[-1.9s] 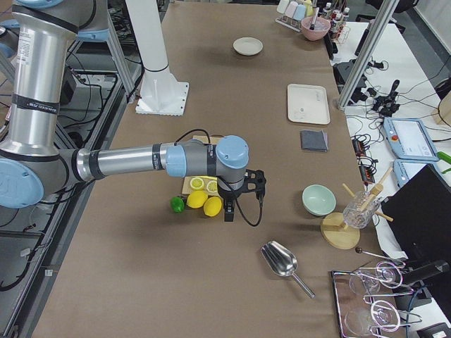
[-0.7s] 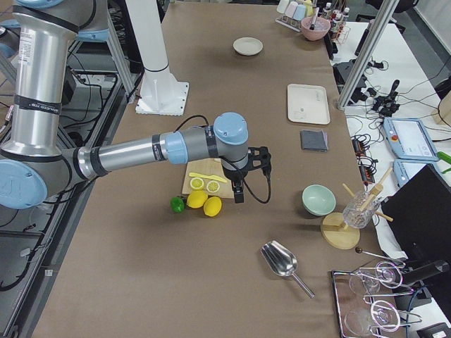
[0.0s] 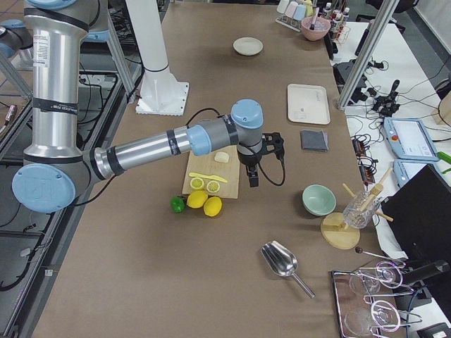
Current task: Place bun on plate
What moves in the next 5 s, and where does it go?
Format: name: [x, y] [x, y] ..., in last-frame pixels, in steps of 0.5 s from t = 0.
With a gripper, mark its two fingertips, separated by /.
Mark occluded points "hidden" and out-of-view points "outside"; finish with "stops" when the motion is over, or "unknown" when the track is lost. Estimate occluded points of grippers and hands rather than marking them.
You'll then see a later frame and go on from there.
round cream plate: [248, 46] [248, 46] [248, 46] [248, 46] [249, 47] [249, 48] [253, 56] [252, 78] [250, 90] [247, 98] [247, 100]
robot's left gripper: outside [262, 12]/[258, 17] [257, 27]/[254, 31] [252, 34]/[250, 37] [250, 37]/[248, 40] [249, 41]/[249, 41] [257, 45]/[257, 45] [254, 68]/[254, 68] [245, 86]/[245, 87] [246, 84]/[247, 85] [264, 56]/[266, 57]
robot's right gripper: [249, 164]/[253, 185] [246, 157]/[248, 176] [245, 152]/[246, 170] [245, 151]/[246, 169] [244, 150]/[245, 169] [244, 150]/[245, 169] [244, 150]/[245, 168] [245, 150]/[246, 168] [245, 150]/[246, 168] [244, 149]/[245, 167] [241, 142]/[239, 159]

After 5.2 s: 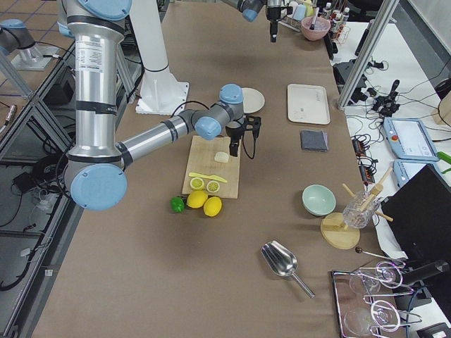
pale bun: [221, 157] [221, 157] [221, 157] [221, 157] [225, 148] [229, 140] [233, 131] [240, 107] [245, 99] stops
robot's left gripper: [271, 43]/[272, 44] [284, 15]/[283, 19] [285, 5]/[283, 11] [285, 4]/[283, 10] [285, 4]/[283, 10] [285, 4]/[283, 10] outside outside outside stops
robot's right gripper: [239, 140]/[236, 156] [232, 141]/[227, 155] [227, 145]/[223, 160] [226, 151]/[223, 164] [225, 154]/[224, 160] [227, 150]/[226, 152] [236, 132]/[236, 134] [241, 109]/[241, 111] [248, 93]/[247, 96] [248, 89]/[245, 97] [251, 84]/[247, 95]

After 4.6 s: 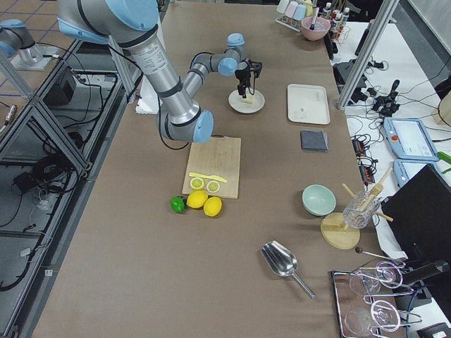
robot's right gripper: [248, 87]/[245, 98] [254, 84]/[250, 95] [270, 92]/[266, 105] [280, 112]/[279, 127] [282, 143]/[286, 160] [253, 184]/[257, 207] [232, 200]/[233, 225] [229, 205]/[229, 230] [232, 205]/[232, 230] [236, 209]/[237, 234] [241, 218]/[242, 244]

